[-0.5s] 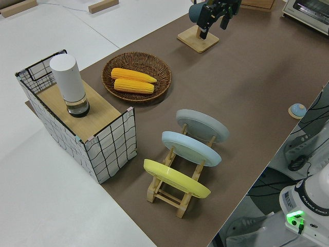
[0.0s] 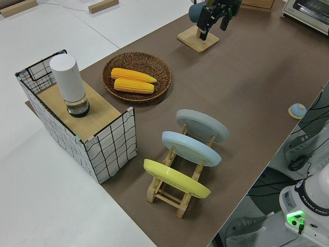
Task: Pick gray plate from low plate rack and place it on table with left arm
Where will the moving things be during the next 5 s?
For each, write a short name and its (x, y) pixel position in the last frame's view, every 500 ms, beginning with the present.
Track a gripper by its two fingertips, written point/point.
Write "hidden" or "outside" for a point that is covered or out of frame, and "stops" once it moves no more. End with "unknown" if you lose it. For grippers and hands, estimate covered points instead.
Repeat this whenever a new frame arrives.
gray plate: (203, 126) (203, 126) (203, 126) (203, 126) (203, 126) (203, 126) (203, 126) (203, 126) (202, 126) (202, 125) (205, 112)
black robot gripper: (203, 39)/(223, 30) (197, 46)/(218, 35) (192, 53)/(214, 41) (187, 60)/(209, 47) (191, 73)/(213, 58) (194, 86)/(216, 70) (194, 102)/(214, 87) (193, 118)/(212, 103) (197, 121)/(208, 111) (200, 125)/(205, 119) (202, 111)/(206, 106)

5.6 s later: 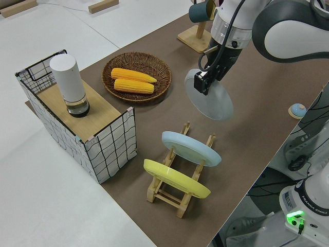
gray plate: (209, 95) (221, 87) (234, 80) (245, 74) (244, 89) (240, 98) (238, 101) (238, 102) (237, 104) (236, 106) (235, 107)
black robot gripper: (204, 93)/(208, 89) (215, 88)/(219, 83) (225, 83)/(229, 77) (235, 79)/(239, 73) (231, 96)/(235, 90) (227, 105)/(231, 99) (224, 108)/(232, 100) (222, 102)/(234, 91) (218, 83)/(233, 70) (214, 63)/(232, 49) (216, 50)/(235, 36)

